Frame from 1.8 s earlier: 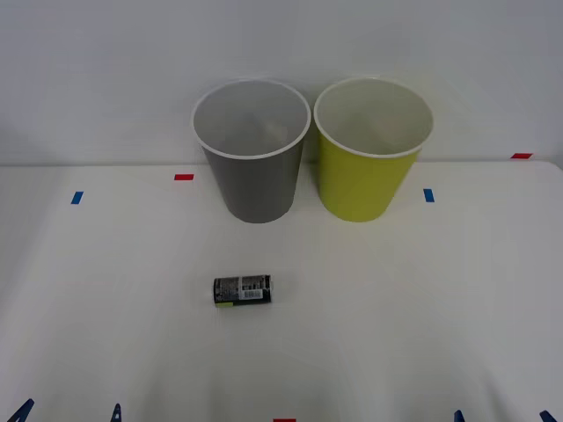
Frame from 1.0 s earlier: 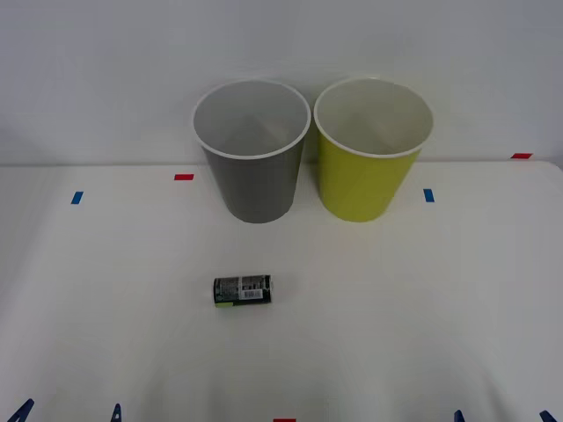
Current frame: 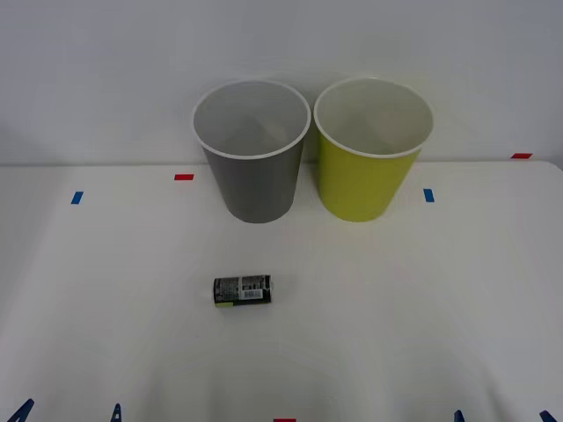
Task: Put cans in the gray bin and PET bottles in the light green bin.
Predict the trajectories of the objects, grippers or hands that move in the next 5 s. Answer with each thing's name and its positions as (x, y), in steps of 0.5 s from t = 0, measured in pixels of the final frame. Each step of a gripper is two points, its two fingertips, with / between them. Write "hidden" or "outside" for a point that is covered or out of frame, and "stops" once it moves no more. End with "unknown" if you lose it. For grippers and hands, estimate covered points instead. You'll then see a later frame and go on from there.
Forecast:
robot's left gripper: (114, 409)/(34, 404) (114, 409)/(34, 404) (116, 410)/(37, 404) (115, 391)/(38, 383) (125, 373)/(58, 352) (152, 366)/(97, 331) (168, 336)/(125, 291) (176, 338)/(143, 287) (180, 325)/(159, 267) (182, 341)/(175, 276) (197, 324)/(200, 261)

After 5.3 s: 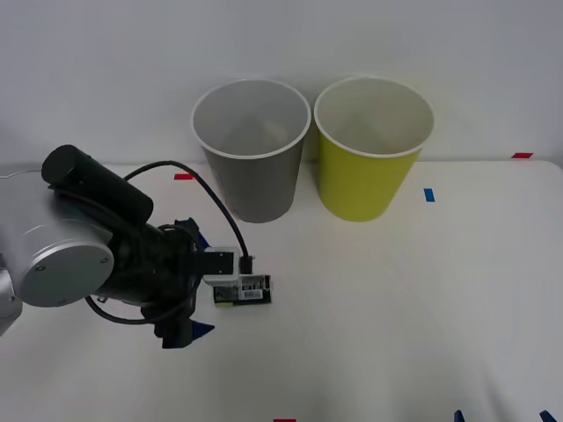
robot's left gripper: (209, 325)/(213, 262) (224, 333)/(221, 272) (231, 316)/(230, 256) (248, 320)/(251, 261) (250, 320)/(255, 262) (252, 322)/(256, 266) (252, 324)/(256, 269) (252, 323)/(256, 269) (257, 323)/(260, 270) (255, 325)/(259, 272) (257, 305)/(258, 291)

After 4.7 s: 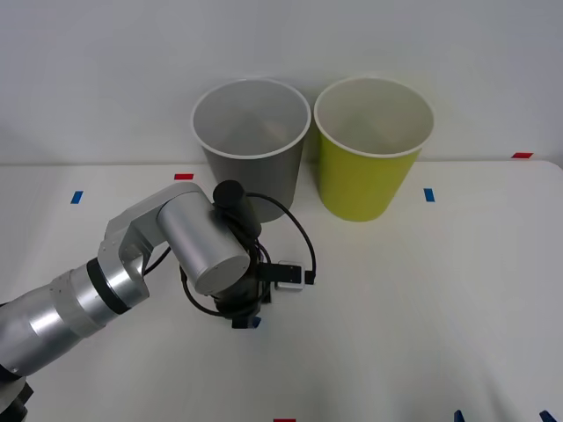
black drink can: (243, 290) (241, 293) (235, 285) (226, 279) (208, 274) (186, 257) (153, 212) (109, 154) (67, 78) (90, 41) (147, 25)
robot's left gripper: (255, 316)/(258, 280) (257, 300)/(257, 298) (253, 297)/(254, 295) (243, 283)/(243, 281) (227, 284)/(226, 282) (201, 261)/(200, 259) (175, 206)/(173, 205) (134, 140)/(132, 138) (97, 62)/(94, 60) (115, 18)/(113, 17) (170, 1)/outside

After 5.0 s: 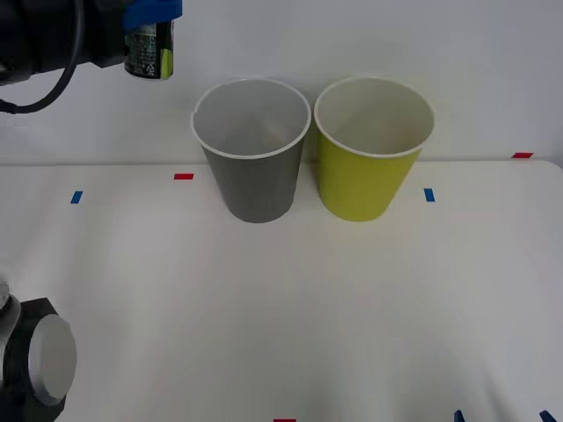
black drink can: (147, 25) (205, 22) (231, 22) (250, 30) (247, 48) (250, 53) hidden hidden hidden hidden hidden
robot's left gripper: (170, 1)/outside (227, 2)/(225, 2) (251, 3)/(249, 2) (266, 9)/(264, 9) (260, 33)/(258, 32) (268, 37)/(254, 33) (293, 42)/(237, 28) (296, 44)/(240, 27) (257, 20)/outside (200, 48)/(131, 23) (156, 91)/(89, 69)

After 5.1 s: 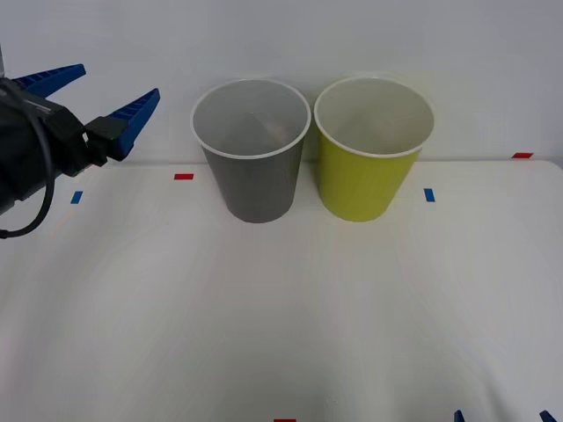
robot's left gripper: (152, 97)/(84, 74) (129, 146)/(63, 130) (128, 188)/(61, 176) (132, 209)/(69, 198) (131, 220)/(69, 208) (113, 238)/(46, 232) (99, 280)/(29, 275) (96, 326)/(24, 318) (100, 373)/(26, 368) (92, 394)/(15, 389) (91, 394)/(14, 389)

